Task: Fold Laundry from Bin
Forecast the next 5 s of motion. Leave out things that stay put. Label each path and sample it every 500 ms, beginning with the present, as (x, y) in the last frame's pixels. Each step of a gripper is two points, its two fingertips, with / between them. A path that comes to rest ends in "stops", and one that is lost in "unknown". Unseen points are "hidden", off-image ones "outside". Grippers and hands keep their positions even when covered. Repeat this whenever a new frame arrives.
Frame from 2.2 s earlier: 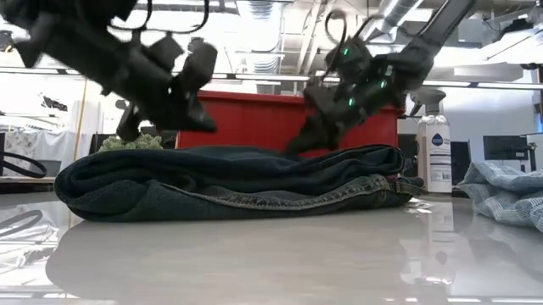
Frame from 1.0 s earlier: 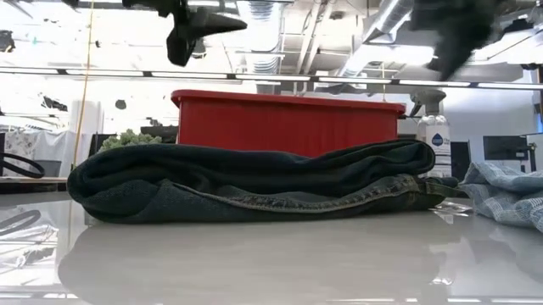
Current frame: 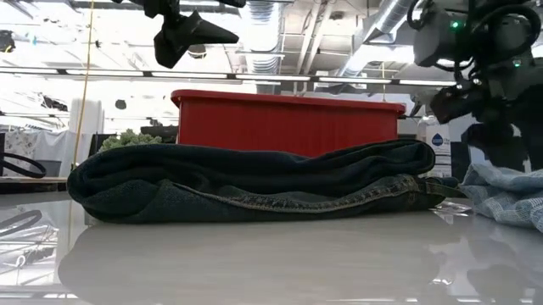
dark blue jeans: (256, 183) (256, 183) (256, 183) (256, 183) (256, 183) (256, 183) (259, 182) (271, 180) (309, 180) (358, 180) (378, 181)
blue plaid cloth: (519, 195) (522, 194) (521, 193) (502, 187) (450, 168) (303, 158) (180, 138) (214, 119) (288, 119) (348, 146) (373, 156)
robot's left gripper: (237, 37)/(243, 6) (234, 44)/(240, 14) (233, 46)/(240, 17) (230, 54)/(238, 28) (229, 58)/(238, 33) (223, 58)/(233, 35) (166, 33)/(173, 8) (148, 26)/(156, 4) (151, 26)/(158, 4) (152, 26)/(160, 4) (154, 29)/(162, 7)
robot's right gripper: outside/(511, 197) outside outside (526, 176)/(523, 178) (452, 39)/(449, 43) outside outside (269, 81)/(271, 82) (335, 76)/(337, 76) (372, 109)/(374, 108) (413, 148)/(422, 140)

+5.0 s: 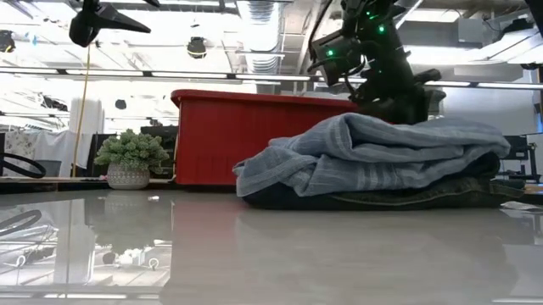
dark blue jeans: (378, 181) (378, 181) (378, 181) (377, 180) (371, 181) (371, 181) (391, 184) (443, 192) (445, 192) (464, 191) (507, 180)
blue plaid cloth: (373, 156) (373, 156) (373, 156) (367, 152) (359, 153) (359, 153) (391, 154) (471, 156) (473, 156) (487, 149) (507, 126)
robot's left gripper: (154, 29)/(162, 7) (156, 31)/(164, 9) (156, 34)/(165, 14) (155, 35)/(165, 15) (155, 36)/(166, 16) (160, 43)/(171, 25) (162, 45)/(173, 26) stops
robot's right gripper: (413, 148)/(422, 140) (374, 113)/(390, 111) (333, 120)/(333, 120) (333, 189)/(333, 189) (315, 122)/(315, 122) (262, 142)/(263, 142) (294, 195)/(294, 195) (341, 156)/(341, 156) (323, 144)/(323, 144) (385, 189)/(385, 189) (436, 161)/(436, 161)

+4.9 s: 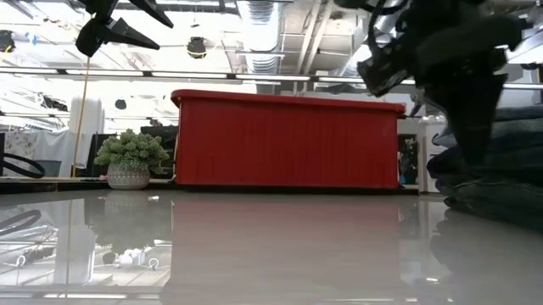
robot's left gripper: (163, 45)/(174, 26) (189, 14)/outside (217, 2)/outside (231, 46)/(242, 42) (225, 106)/(235, 110) (222, 132)/(229, 135) (228, 117)/(228, 117) (243, 70)/(243, 70) (262, 70)/(262, 70) (264, 75)/(264, 75) (268, 75)/(268, 75)
robot's right gripper: (468, 172)/(468, 172) (366, 93)/(366, 93) (314, 18)/(316, 19) (316, 49)/(326, 50) (320, 75)/(329, 76) (313, 78)/(323, 81) (313, 78)/(322, 81) (305, 66)/(312, 66) (282, 50)/(284, 50) (278, 59)/(278, 55) (276, 70)/(274, 62)

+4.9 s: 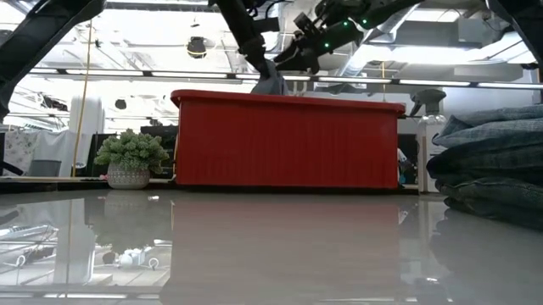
light blue jeans: (271, 125) (273, 124) (277, 120) (280, 117) (280, 117) (280, 117) (280, 118) (280, 117) (275, 111) (263, 86) (264, 54)
robot's left gripper: (268, 75)/(268, 75) (275, 73)/(275, 73) (270, 65)/(270, 65) (249, 78)/(253, 76) (250, 81)/(257, 76) (241, 73)/(246, 64) (229, 100)/(235, 98) (231, 115)/(238, 115) (229, 112)/(230, 112) (233, 23)/(233, 23) outside
robot's right gripper: (275, 70)/(274, 63) (277, 86)/(272, 78) (285, 77)/(284, 76) (304, 64)/(304, 63) (306, 65)/(306, 64) (307, 65)/(307, 65) (307, 67)/(307, 66) (307, 67)/(307, 66) (303, 57)/(303, 57) (311, 13)/(312, 13) outside

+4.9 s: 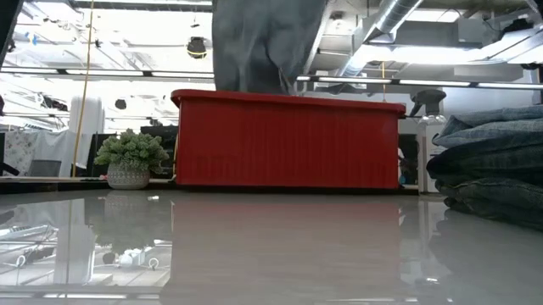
light blue jeans: (265, 59) (263, 34) (263, 34) (253, 57) (244, 80) (237, 100) (230, 114) (238, 138) (250, 165) (255, 176) (255, 175)
robot's left gripper: outside outside outside outside outside (115, 61)/(114, 59) (59, 109)/(58, 107) outside (124, 32)/outside (163, 70)/(177, 57) (153, 163)/(159, 163)
robot's right gripper: outside outside outside outside outside (409, 11)/(403, 19) (431, 53)/(407, 73) (487, 26)/(415, 73) (347, 11)/(326, 28) (266, 77)/(267, 76) (254, 113)/(254, 113)

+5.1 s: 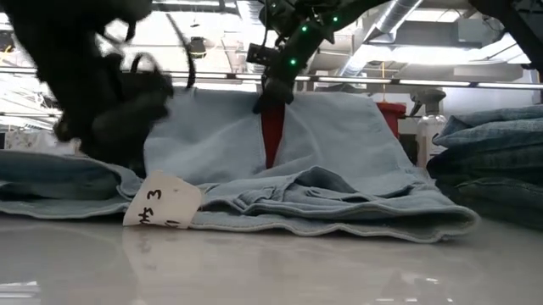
light blue jeans: (255, 175) (263, 173) (263, 174) (261, 177) (252, 184) (241, 197) (238, 212) (238, 212) (238, 212) (249, 210) (260, 209)
robot's left gripper: (141, 188)/(146, 190) (136, 217)/(140, 218) (138, 219)/(139, 219) (125, 226)/(125, 226) (103, 235)/(104, 235) outside outside outside outside outside (3, 208)/(4, 208)
robot's right gripper: (256, 112)/(256, 112) (270, 102)/(270, 102) (267, 111)/(267, 111) (278, 112)/(278, 112) (276, 74)/(276, 74) (304, 52)/(304, 52) (337, 110)/(338, 110) (348, 111)/(356, 114) (330, 127)/(345, 133) (351, 128)/(351, 129) (388, 113)/(388, 113)

